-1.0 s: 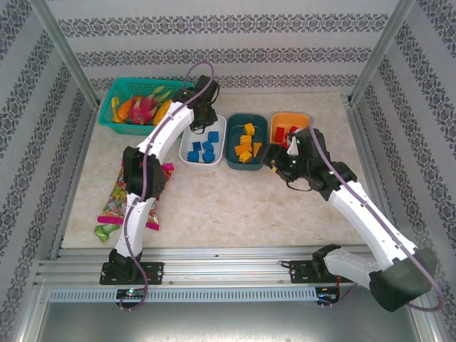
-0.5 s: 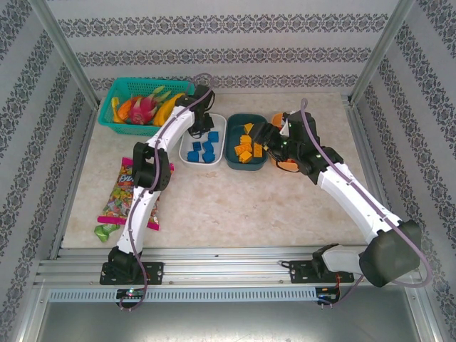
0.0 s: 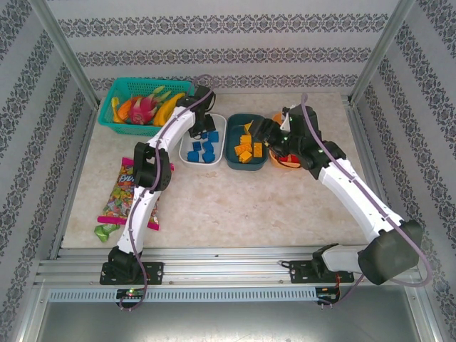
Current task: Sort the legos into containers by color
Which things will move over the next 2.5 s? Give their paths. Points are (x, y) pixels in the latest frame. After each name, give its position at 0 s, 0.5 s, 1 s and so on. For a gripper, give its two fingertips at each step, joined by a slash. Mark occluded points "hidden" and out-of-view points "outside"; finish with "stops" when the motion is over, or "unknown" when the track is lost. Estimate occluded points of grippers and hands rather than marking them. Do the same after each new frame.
pink candy bag: (137, 194) (137, 194) (137, 194) (137, 194) (144, 182) (146, 179)
robot's left gripper: (197, 133)/(209, 129) (169, 129)/(195, 120) (123, 168)/(153, 160) (115, 186)/(142, 183) (128, 164)/(152, 161) (132, 163)/(155, 161)
robot's right gripper: (251, 129)/(264, 140) (273, 126)/(294, 137) (296, 141)/(325, 147) (304, 175)/(331, 178) (300, 162)/(325, 164) (299, 155)/(323, 157)

